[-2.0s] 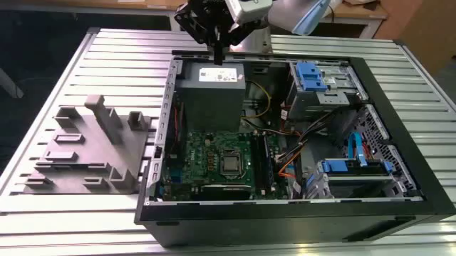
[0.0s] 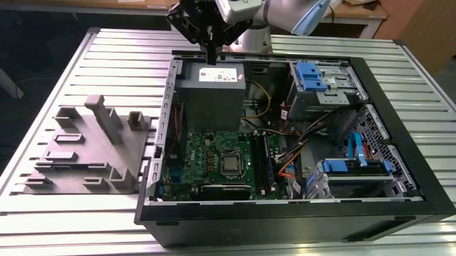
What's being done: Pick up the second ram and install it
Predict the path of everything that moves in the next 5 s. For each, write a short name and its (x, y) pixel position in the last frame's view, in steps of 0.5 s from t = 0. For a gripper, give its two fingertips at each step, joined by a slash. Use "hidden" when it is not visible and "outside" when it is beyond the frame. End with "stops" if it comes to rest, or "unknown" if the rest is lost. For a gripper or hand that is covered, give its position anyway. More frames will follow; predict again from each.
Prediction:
gripper: (214, 62)/(214, 62) (210, 62)/(210, 62) (204, 62)/(204, 62) (197, 61)/(197, 61) (191, 61)/(191, 61) (183, 61)/(183, 61) (175, 61)/(175, 61) (168, 61)/(168, 61) (161, 61)/(161, 61) (155, 61)/(155, 61) (148, 61)/(148, 61)

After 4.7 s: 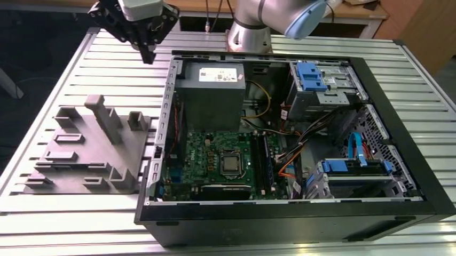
gripper: (152, 61)/(152, 61) (145, 61)/(145, 61) (139, 61)/(139, 61) (133, 61)/(133, 61) (127, 61)/(127, 61) (121, 61)/(121, 61) (116, 62)/(116, 62) (113, 66)/(113, 66) (109, 69)/(109, 69) (104, 72)/(104, 72) (99, 74)/(99, 74)

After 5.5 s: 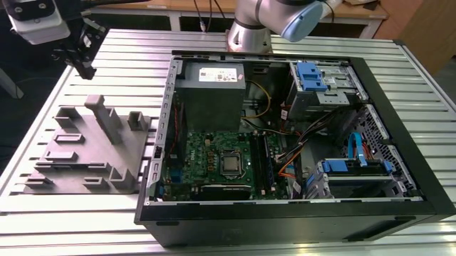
gripper: (92, 76)/(92, 76) (85, 78)/(85, 78) (77, 79)/(77, 79) (69, 79)/(69, 79) (61, 80)/(61, 80) (53, 81)/(53, 81) (45, 82)/(45, 82) (39, 84)/(39, 84) (39, 88)/(39, 88) (39, 92)/(39, 92) (40, 96)/(40, 96)

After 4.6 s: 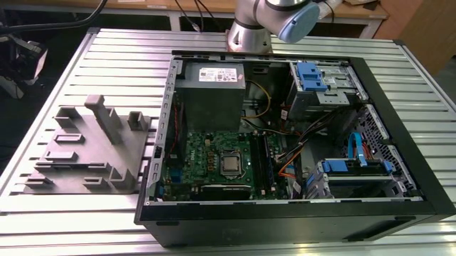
gripper: (40, 93)/(40, 93) (40, 97)/(40, 97) (40, 102)/(40, 102) (41, 106)/(41, 106) (42, 109)/(42, 109) (42, 114)/(42, 114) (43, 119)/(43, 119) (44, 124)/(44, 124) (44, 129)/(44, 129) (43, 133)/(43, 133) (43, 133)/(43, 133)

